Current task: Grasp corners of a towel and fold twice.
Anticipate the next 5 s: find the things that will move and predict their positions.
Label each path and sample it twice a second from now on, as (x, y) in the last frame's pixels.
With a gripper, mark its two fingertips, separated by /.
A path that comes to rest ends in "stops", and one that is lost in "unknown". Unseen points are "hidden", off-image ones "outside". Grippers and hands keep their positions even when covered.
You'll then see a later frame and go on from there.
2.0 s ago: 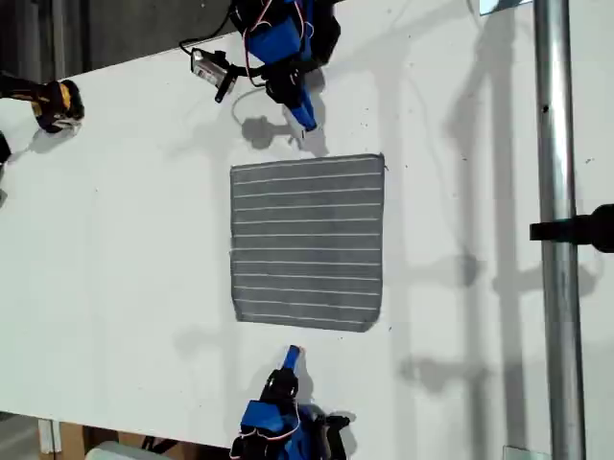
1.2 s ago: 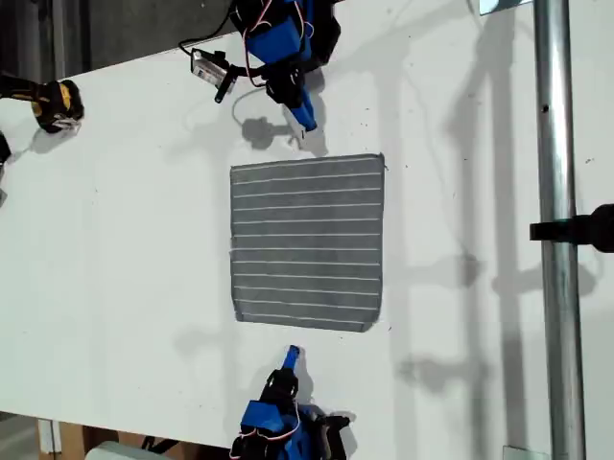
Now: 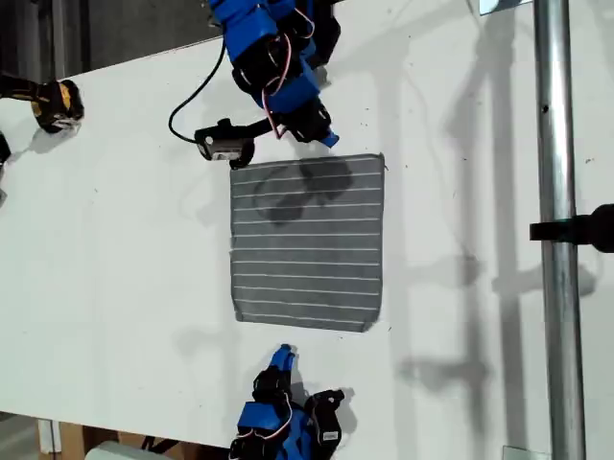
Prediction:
robot's left gripper: (289, 346)/(291, 350) (289, 345)/(292, 353) (290, 345)/(294, 358) (292, 345)/(297, 358) (293, 345)/(297, 357) (294, 345)/(298, 357) (295, 345)/(297, 354) (285, 346)/(286, 347) (294, 336)/(294, 337) (328, 316)/(328, 316) (347, 319)/(332, 322)
robot's right gripper: (326, 138)/(326, 138) (340, 149)/(343, 153) (343, 151)/(366, 179) (354, 154)/(374, 179) (354, 155)/(370, 178) (352, 158)/(363, 175) (354, 164)/(355, 164) (357, 168)/(357, 169) stops

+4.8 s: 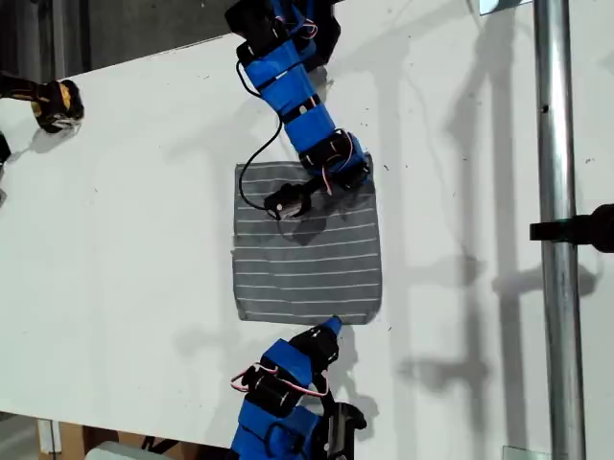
gray striped towel: (307, 242) (307, 242) (307, 242) (307, 242) (306, 241) (303, 241) (299, 242) (295, 243) (286, 243) (266, 241) (273, 244)
robot's left gripper: (342, 316)/(342, 316) (348, 319)/(326, 324) (350, 306)/(331, 313) (359, 310)/(341, 319) (366, 310)/(353, 318) (366, 308)/(365, 308) (359, 317)/(358, 317) (348, 325)/(347, 325) (283, 309)/(282, 310) (248, 305)/(247, 306) (262, 311)/(262, 311)
robot's right gripper: (356, 169)/(356, 169) (356, 168)/(357, 168) (357, 168)/(357, 168) (358, 169)/(358, 169) (359, 169)/(359, 169) (358, 167)/(358, 167) (358, 162)/(358, 162) (356, 165)/(356, 165) (288, 169)/(288, 169) (241, 170)/(241, 170) (266, 165)/(266, 165)

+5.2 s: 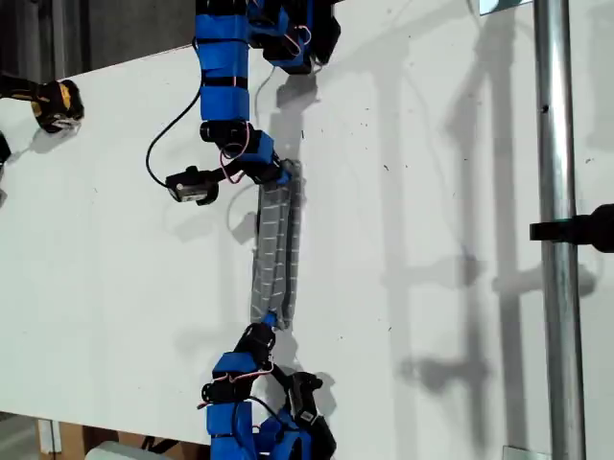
gray striped towel: (276, 245) (278, 245) (278, 237) (278, 236) (278, 236) (278, 236) (278, 237) (278, 242) (281, 227) (292, 184) (300, 183)
robot's left gripper: (273, 314)/(273, 314) (285, 315)/(284, 316) (272, 329)/(266, 341) (278, 344)/(275, 349) (297, 338)/(294, 341) (301, 338)/(299, 341) stops
robot's right gripper: (281, 163)/(281, 163) (295, 157)/(295, 158) (275, 134)/(282, 151) (274, 100)/(275, 125) (292, 103)/(286, 128) (272, 120)/(266, 148) (279, 145)/(276, 172) (278, 167)/(276, 190) (274, 161)/(274, 162) (284, 92)/(284, 93) (291, 130)/(291, 131)

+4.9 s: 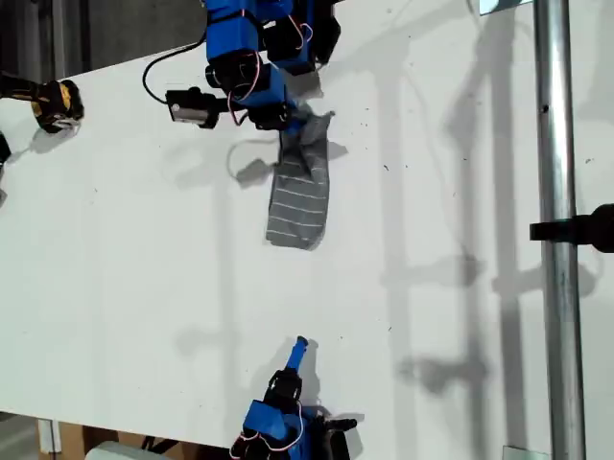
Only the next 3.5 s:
gray striped towel: (300, 182) (299, 191) (298, 199) (296, 206) stops
robot's left gripper: (303, 341)/(301, 344) (304, 341)/(301, 344) (304, 341)/(301, 344) (303, 341)/(301, 344) (306, 341)/(303, 345) (308, 340)/(306, 346) (313, 349)/(309, 354) (313, 350)/(309, 353)
robot's right gripper: (292, 118)/(292, 119) (281, 183)/(281, 184) (288, 214)/(288, 215) (283, 218)/(285, 242) (242, 172)/(239, 186) (289, 117)/(289, 118) (297, 113)/(295, 124) (297, 113)/(295, 124)

